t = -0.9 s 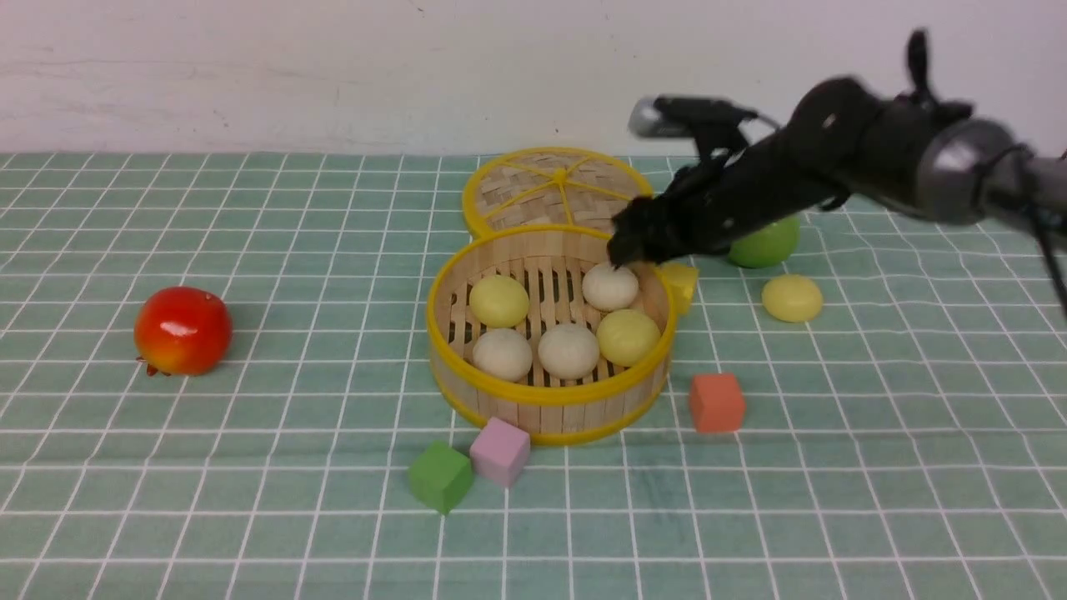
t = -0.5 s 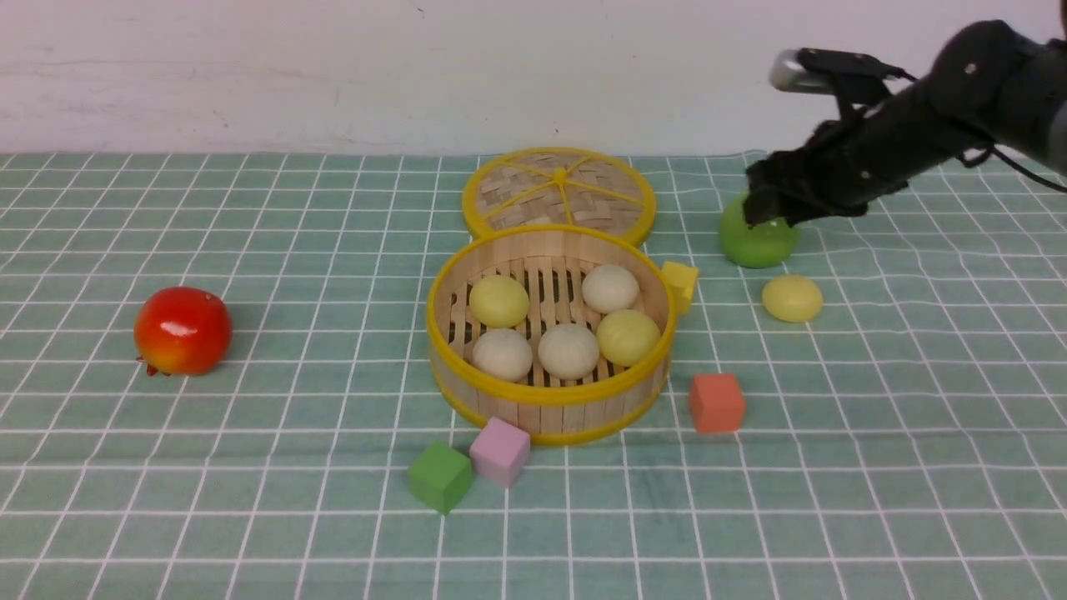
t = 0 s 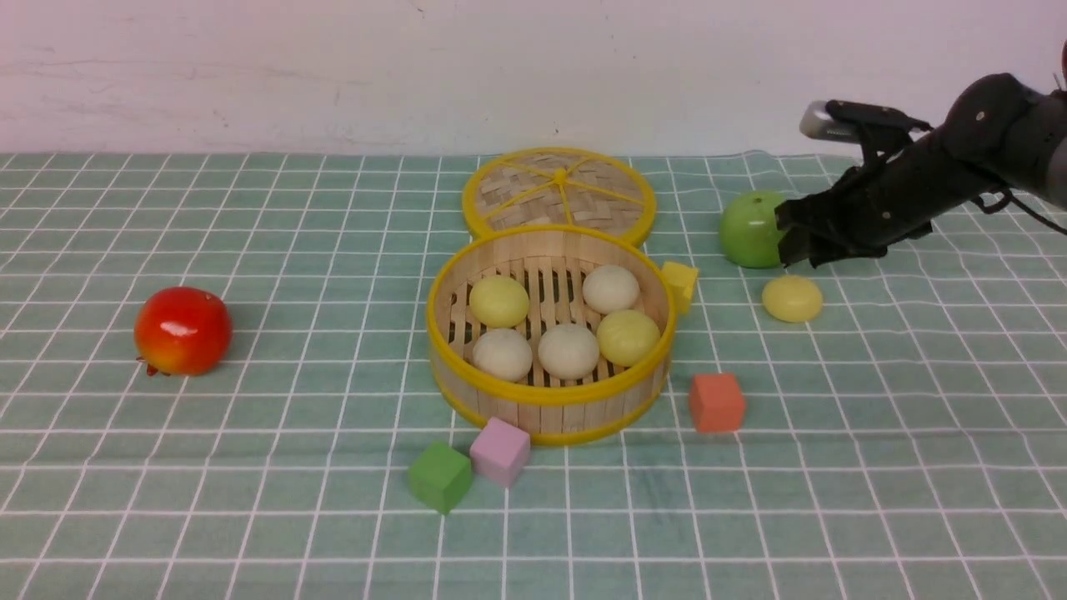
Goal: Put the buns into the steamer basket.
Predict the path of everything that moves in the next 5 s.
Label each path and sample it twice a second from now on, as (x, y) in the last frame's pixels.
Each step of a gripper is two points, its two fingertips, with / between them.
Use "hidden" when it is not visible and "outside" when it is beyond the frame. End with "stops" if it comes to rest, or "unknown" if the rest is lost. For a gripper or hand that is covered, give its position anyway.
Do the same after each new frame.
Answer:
yellow bun: (792, 298) (790, 302) (764, 265) (550, 222) (547, 287) (552, 288) (559, 293) stops
robot's right gripper: (784, 255)/(811, 256) (783, 287)/(797, 288) (768, 242)/(769, 242) (558, 197)/(558, 197) (549, 265)/(550, 265) (556, 267)/(557, 266) (570, 269)/(572, 268) (538, 224)/(577, 225) (716, 124)/(729, 123) (874, 220)/(874, 220) (1056, 408)/(1057, 407)

